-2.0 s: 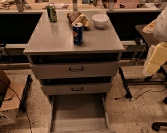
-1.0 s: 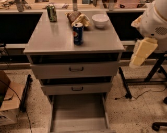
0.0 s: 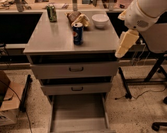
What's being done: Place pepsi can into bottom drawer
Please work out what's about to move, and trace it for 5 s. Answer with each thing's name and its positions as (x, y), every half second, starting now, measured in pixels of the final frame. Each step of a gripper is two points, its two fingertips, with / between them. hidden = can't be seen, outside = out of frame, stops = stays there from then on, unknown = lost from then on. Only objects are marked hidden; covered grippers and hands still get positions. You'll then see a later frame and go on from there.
blue pepsi can: (78, 34) (78, 34) (78, 34) (78, 34) (78, 34) (78, 34) (77, 35) (76, 34) (79, 32) (84, 34) (86, 53)
robot gripper: (118, 56)/(119, 17) (107, 52)/(110, 18) (92, 45)/(98, 14) (86, 42)/(92, 14) (81, 43)/(86, 17) (76, 42)/(81, 21) (72, 39)/(74, 24) (71, 37)/(74, 26) (74, 35)/(75, 23) (78, 39)/(80, 24) (80, 57)/(81, 43)

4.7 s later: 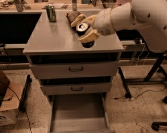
blue pepsi can: (85, 35) (86, 62) (85, 73) (84, 79) (86, 90) (86, 97) (85, 101) (82, 103) (77, 107) (74, 110) (73, 112)
robot gripper: (80, 40)/(81, 24) (79, 65)/(81, 52) (78, 77)/(81, 64) (78, 83)/(80, 71) (80, 93)/(82, 81) (81, 100)/(83, 90) (80, 103)/(83, 93) (78, 106)/(80, 95) (73, 109)/(76, 99) (71, 112)/(73, 103) (69, 114)/(72, 105)

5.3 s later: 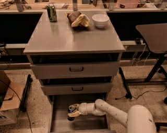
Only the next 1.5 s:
blue pepsi can: (71, 113) (69, 116) stops
robot gripper: (68, 115)/(70, 106) (66, 118)/(68, 109) (65, 119)/(67, 110) (66, 119)/(67, 111)

